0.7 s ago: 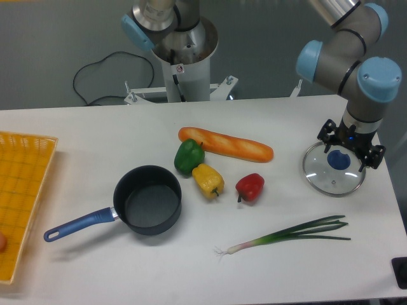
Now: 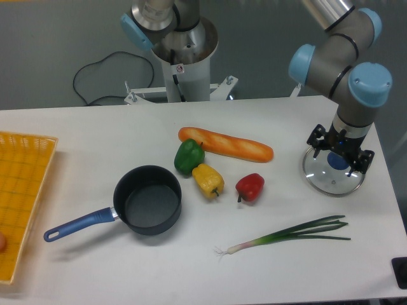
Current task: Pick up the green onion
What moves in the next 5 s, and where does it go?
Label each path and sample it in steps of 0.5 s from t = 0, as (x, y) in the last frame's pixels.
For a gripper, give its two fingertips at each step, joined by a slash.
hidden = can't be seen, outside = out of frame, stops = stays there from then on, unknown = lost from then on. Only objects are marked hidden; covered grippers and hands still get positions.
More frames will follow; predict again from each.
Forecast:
green onion: (289, 236) (289, 236) (289, 236) (289, 236) (289, 236) (289, 236) (290, 236) (292, 239) (295, 241) (295, 243) (294, 233)
gripper: (347, 173)/(316, 156) (345, 171)/(310, 161) (332, 192)/(298, 182) (326, 209)/(295, 190) (321, 220)/(293, 198) (321, 222)/(297, 199) (327, 228)/(303, 205) (328, 232)/(305, 210) (320, 228)/(306, 215) (314, 222)/(310, 219) (315, 217)/(313, 214)

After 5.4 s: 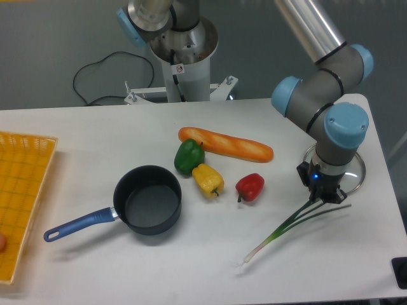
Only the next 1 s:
green onion: (294, 222) (296, 202) (303, 192)
gripper: (315, 201)/(311, 198) (319, 177)/(315, 175) (325, 167)/(322, 164)

